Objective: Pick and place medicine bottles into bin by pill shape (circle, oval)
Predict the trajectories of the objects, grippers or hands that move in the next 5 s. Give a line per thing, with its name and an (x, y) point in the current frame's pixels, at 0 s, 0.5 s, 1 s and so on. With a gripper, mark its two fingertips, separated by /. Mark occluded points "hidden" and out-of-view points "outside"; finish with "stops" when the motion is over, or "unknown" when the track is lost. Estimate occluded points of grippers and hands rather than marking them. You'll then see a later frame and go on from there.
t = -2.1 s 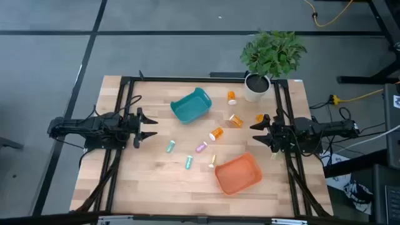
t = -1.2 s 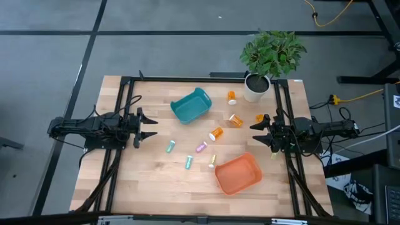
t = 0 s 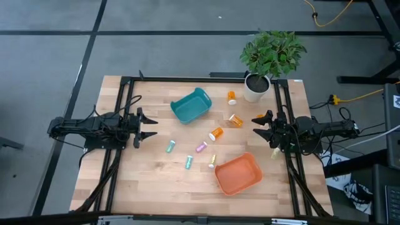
robot's right gripper: (253, 129)/(252, 120) (256, 126)/(254, 117) (265, 134)/(258, 125) (247, 137)/(245, 130) (244, 137)/(244, 127) (245, 135)/(248, 127) (251, 126)/(259, 122) (252, 124)/(261, 122) (258, 121)/(268, 118) (257, 124)/(267, 121) (257, 125)/(267, 122)

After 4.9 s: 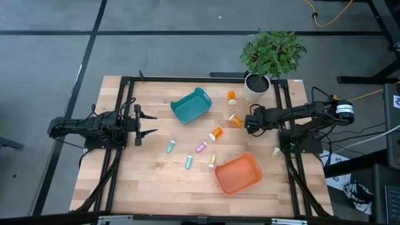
orange pill bottle with white cap: hidden hidden hidden (209, 106) (197, 102) (191, 100) (189, 105) (189, 109) stops
robot's right gripper: (257, 125)/(267, 122) (257, 124)/(265, 122) (249, 121)/(256, 119) (204, 111)/(208, 105) (189, 104)/(194, 98) (188, 103)/(194, 96) (188, 103)/(195, 95) (211, 118)/(219, 109) (221, 138)/(221, 127) (220, 140)/(218, 129) (218, 141)/(218, 131)

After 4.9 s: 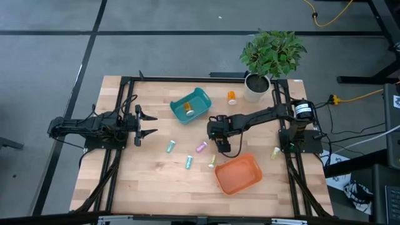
robot's left gripper: (158, 120)/(158, 130) (158, 120)/(158, 130) (158, 120)/(158, 130) (158, 120)/(158, 130) (158, 121)/(158, 130) (163, 124)/(163, 133) (166, 127)/(166, 135) (166, 130)/(166, 138) (169, 133)/(169, 142) stops
robot's right gripper: (218, 141)/(217, 131) (210, 133)/(211, 127) (196, 110)/(199, 102) (194, 102)/(200, 95) (193, 100)/(200, 94) (191, 100)/(199, 93) (192, 103)/(200, 96) (228, 115)/(235, 106) (241, 126)/(247, 116) (238, 128)/(245, 120) (235, 125)/(241, 117)

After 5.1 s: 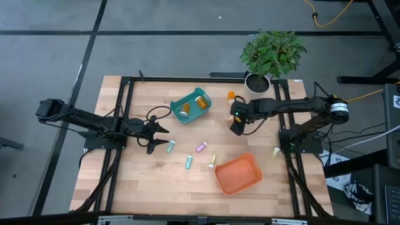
orange pill bottle with white cap: (236, 121) (235, 121) (236, 119) (231, 118) (217, 116) (209, 104) (193, 104) (191, 103) (195, 102) (195, 108) (195, 110)
robot's right gripper: (236, 124)/(242, 116) (233, 126)/(238, 118) (232, 123)/(239, 117) (234, 122)/(240, 117) (216, 121)/(219, 116) (208, 110)/(211, 104) (191, 110)/(194, 104) (189, 107)/(193, 100) (189, 104)/(195, 96) (190, 106)/(195, 98) (208, 100)/(217, 95)

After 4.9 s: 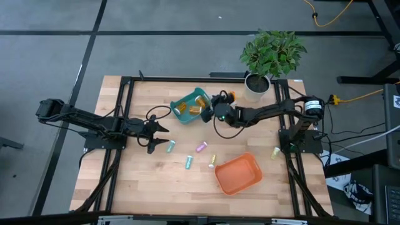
orange pill bottle with white cap: (231, 98) (231, 98) hidden hidden hidden hidden hidden hidden hidden hidden (195, 109)
robot's right gripper: (205, 102)/(213, 96) (217, 101)/(226, 98) (220, 98)/(228, 95) (226, 99)/(235, 96) (224, 99)/(233, 97) (227, 100)/(236, 97) (227, 103)/(236, 100) (227, 103)/(234, 100) (226, 101)/(233, 98) (200, 111)/(205, 103) (196, 107)/(200, 100)

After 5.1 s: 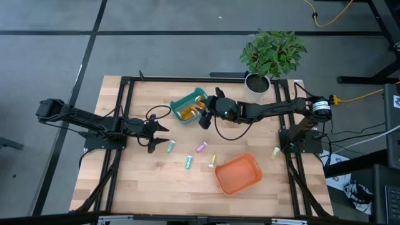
small yellow vial with white cap: (275, 153) (275, 153) (275, 153) (275, 153) hidden hidden hidden hidden hidden hidden (249, 143)
robot's right gripper: (196, 108)/(200, 101) (200, 146)/(200, 138) (216, 157)/(216, 149) (236, 159)/(236, 150) (257, 154)/(261, 148) (270, 147)/(278, 145) (274, 156)/(282, 155) (272, 155)/(280, 156) (272, 156)/(278, 156) (272, 156)/(276, 156) (248, 147)/(251, 145)

